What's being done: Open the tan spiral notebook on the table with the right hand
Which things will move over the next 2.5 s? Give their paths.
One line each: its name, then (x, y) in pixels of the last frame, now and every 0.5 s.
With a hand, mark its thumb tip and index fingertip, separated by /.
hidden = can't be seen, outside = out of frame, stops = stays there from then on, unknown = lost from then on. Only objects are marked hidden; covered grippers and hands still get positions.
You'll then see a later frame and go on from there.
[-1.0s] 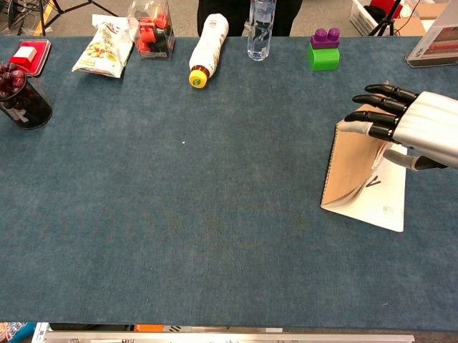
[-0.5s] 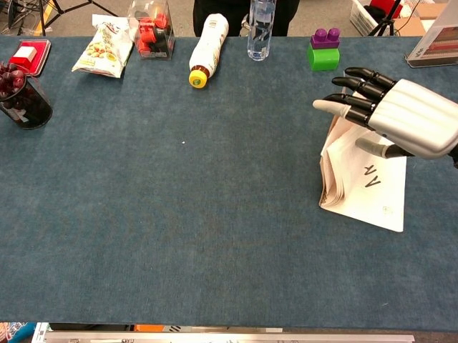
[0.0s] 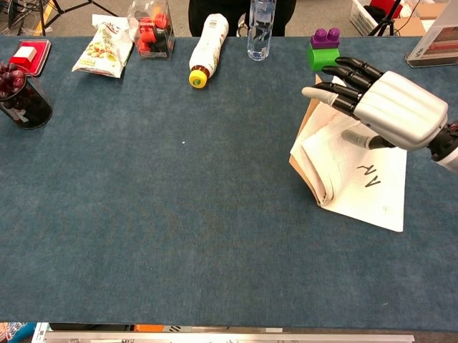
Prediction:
tan spiral notebook: (351, 159) (338, 160) (329, 163) stops
five-fingered robot hand: (343, 134)/(303, 91) (321, 133)/(284, 90) (303, 129)/(268, 83) (299, 116)/(265, 65) (336, 113)/(306, 68) (417, 130)/(392, 90)

